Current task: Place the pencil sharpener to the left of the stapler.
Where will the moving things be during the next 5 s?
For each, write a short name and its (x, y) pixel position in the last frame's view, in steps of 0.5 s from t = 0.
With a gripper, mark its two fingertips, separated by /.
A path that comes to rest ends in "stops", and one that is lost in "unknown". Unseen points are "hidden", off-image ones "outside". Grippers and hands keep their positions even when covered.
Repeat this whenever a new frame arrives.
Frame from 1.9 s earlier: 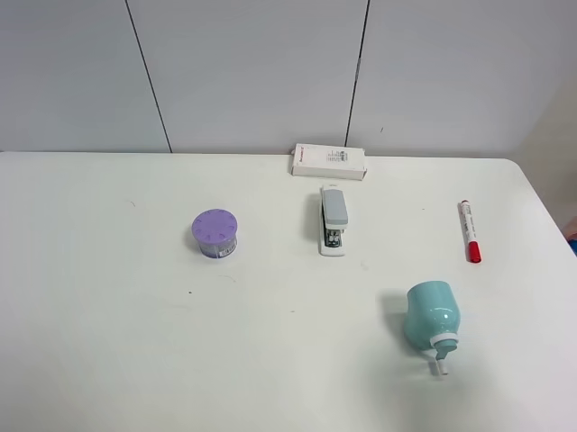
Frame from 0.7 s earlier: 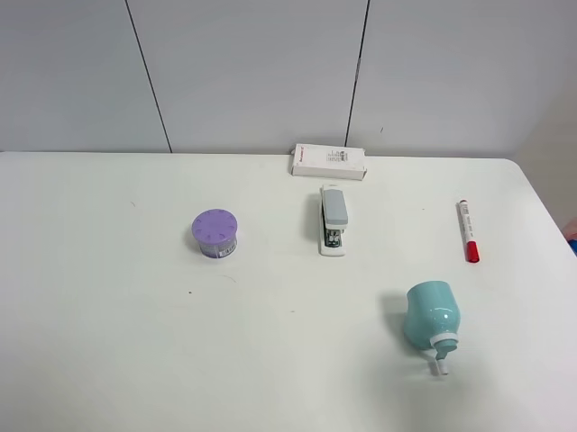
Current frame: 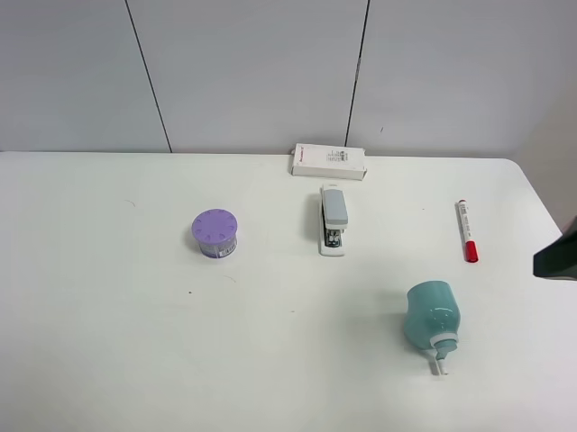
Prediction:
teal pencil sharpener: (433, 320) (433, 320) (433, 320) (433, 320) (433, 320) (433, 320) (433, 320) (433, 320) (433, 320) (438, 327) (432, 300)
black robot gripper: (536, 274)/(575, 283) (479, 295)/(561, 304) (447, 301)/(534, 305) (434, 311)/(514, 312) (419, 319)/(495, 318) (401, 321)/(472, 319) (396, 328)/(465, 325) (392, 328)/(461, 325) (395, 337)/(461, 335) (409, 347)/(464, 341) (404, 323)/(458, 310)

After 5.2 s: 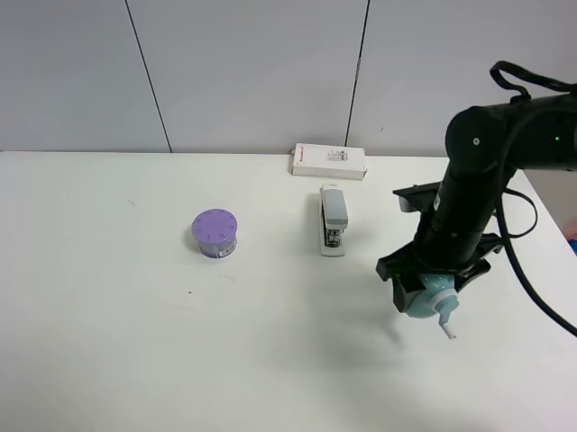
teal pencil sharpener: (429, 287) (367, 208) (314, 181) (283, 195) (286, 211) (287, 215) (285, 213) stops
black robot gripper: (400, 311)/(454, 295) (337, 229)/(389, 213) (289, 201)/(335, 187) (263, 214)/(303, 204) (267, 229)/(307, 221) (268, 232)/(308, 223) (262, 232)/(306, 222) (253, 216)/(308, 204) (252, 162)/(314, 149) (282, 115)/(351, 100) (358, 110)/(436, 95)

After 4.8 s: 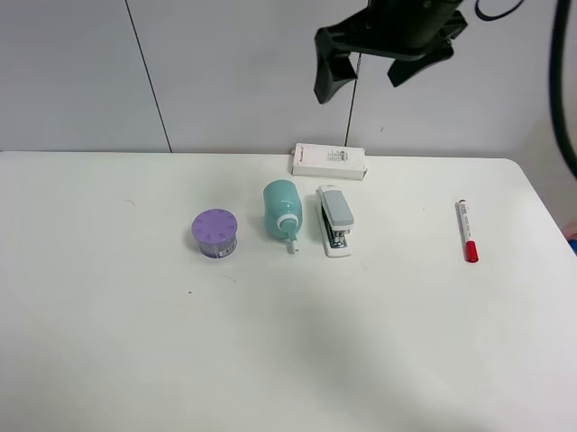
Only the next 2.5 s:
black robot gripper: (321, 103)/(394, 85) (437, 125)/(526, 115) (527, 170)/(575, 166) outside outside outside

